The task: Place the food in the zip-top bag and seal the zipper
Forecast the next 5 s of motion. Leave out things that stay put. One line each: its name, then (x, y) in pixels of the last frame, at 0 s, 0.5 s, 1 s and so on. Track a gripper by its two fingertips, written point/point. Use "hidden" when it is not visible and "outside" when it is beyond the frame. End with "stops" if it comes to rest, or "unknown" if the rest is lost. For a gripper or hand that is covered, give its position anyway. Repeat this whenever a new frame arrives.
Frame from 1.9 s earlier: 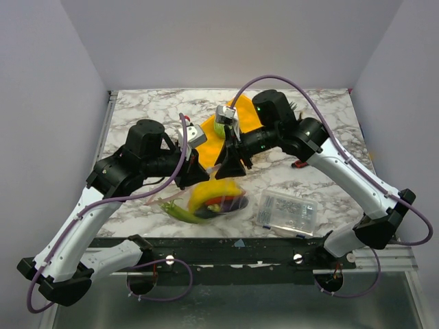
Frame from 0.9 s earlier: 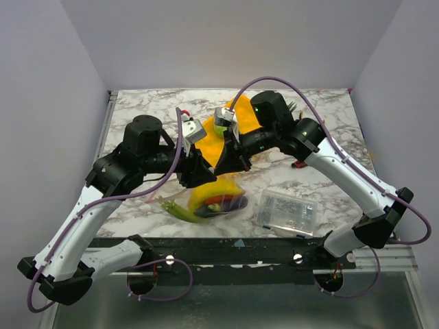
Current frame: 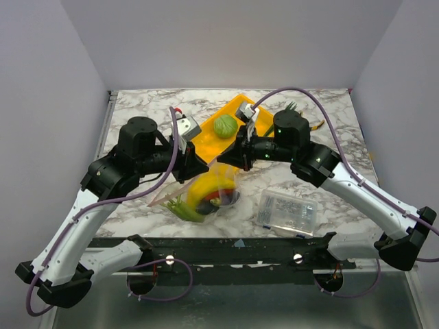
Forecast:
robot's left gripper: (208, 166)/(209, 168) (190, 176)/(192, 177) (185, 180)/(186, 181) (197, 174)/(200, 177) (195, 161)/(208, 171) (149, 174)/(166, 180) (158, 165)/(172, 171) (167, 167)/(176, 171) (183, 182)/(185, 183) (178, 178)/(194, 191) (148, 183)/(167, 187)
robot's right gripper: (219, 156)/(219, 156) (222, 151)/(222, 151) (225, 150)/(225, 150) (219, 153)/(219, 153) (218, 154)/(218, 154) (222, 155)/(222, 155) (222, 155)/(222, 155) (221, 156)/(221, 156) (222, 153)/(222, 153) (214, 159)/(214, 159) (219, 161)/(219, 161)

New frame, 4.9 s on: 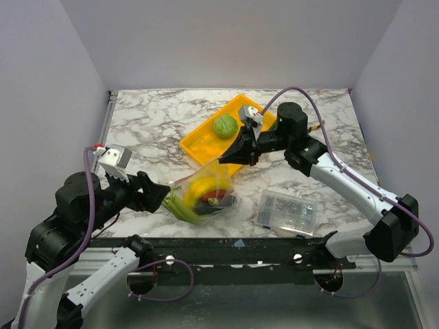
clear zip-top bag of food: (202, 194) (200, 196) (203, 198) (206, 197) (207, 190) (199, 190) (190, 194) (186, 197) (185, 196) stops
robot's left gripper: (148, 179)/(169, 186) (146, 190)/(153, 190) (165, 196)/(171, 198) (191, 207)/(197, 213) (203, 207)/(204, 207) (195, 188)/(195, 188) (190, 175)/(190, 174) (188, 173)/(188, 172) (190, 170)/(190, 170) (189, 171)/(190, 171) (189, 173)/(189, 173)
robot's right gripper: (219, 161)/(219, 161) (220, 163)/(220, 163) (219, 163)/(219, 163) (217, 157)/(217, 157) (212, 146)/(212, 146) (220, 132)/(231, 129) (195, 154)/(207, 147) (192, 172)/(196, 170) (193, 171)/(199, 167) (194, 171)/(198, 168) (194, 170)/(201, 165)

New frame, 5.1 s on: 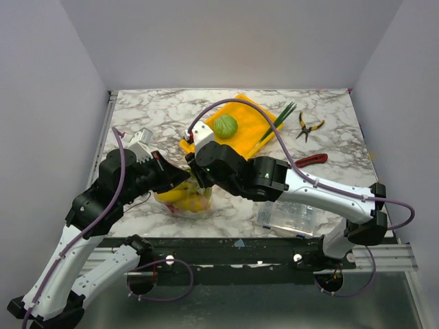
robot's left gripper: (189, 173)/(189, 173) (188, 175)/(188, 175) (187, 174)/(187, 174) (183, 175)/(187, 174) (158, 168)/(177, 160) (176, 175)/(184, 162) (180, 171)/(183, 165) (180, 171)/(181, 170) (180, 172)/(180, 171) (181, 179)/(181, 179) (180, 177)/(181, 177)
robot's right gripper: (194, 168)/(200, 163) (190, 172)/(191, 170) (189, 168)/(197, 160) (191, 168)/(191, 168) (198, 168)/(198, 168) (198, 169)/(198, 169) (198, 172)/(198, 172) (194, 172)/(197, 165) (187, 179)/(190, 172) (191, 170)/(193, 166) (187, 184)/(195, 169)

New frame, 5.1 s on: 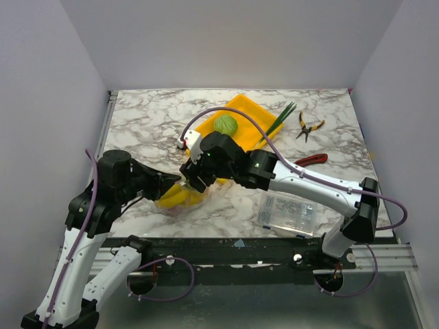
robot's right gripper: (188, 180)/(198, 164) (195, 175)/(208, 158) (189, 177)/(197, 162) (185, 180)/(192, 168) (190, 177)/(195, 169) (192, 177)/(195, 172) (187, 172)/(187, 172) (183, 183)/(191, 171) (187, 182)/(201, 165) (196, 186)/(208, 169) (181, 192)/(183, 179)

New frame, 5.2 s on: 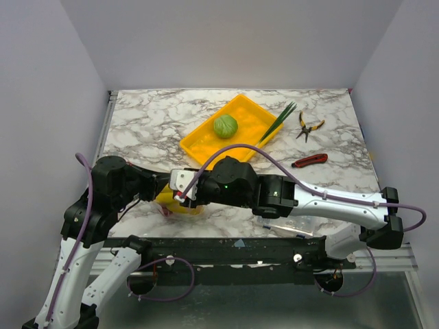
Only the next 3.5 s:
clear zip-top bag of food: (180, 197) (180, 197) (180, 197) (163, 197) (157, 194) (155, 185) (155, 172) (154, 164)
robot's left gripper: (172, 175)/(172, 174) (172, 175)/(172, 174) (172, 175)/(172, 175) (157, 177)/(157, 177) (147, 174)/(147, 173) (138, 162)/(139, 160) (126, 159)/(137, 134) (130, 135)/(149, 121)
robot's right gripper: (176, 189)/(178, 177) (172, 188)/(172, 180) (173, 179)/(173, 178) (192, 183)/(192, 183) (198, 199)/(206, 178) (217, 195)/(232, 180) (246, 182)/(271, 170) (264, 163)/(291, 154)

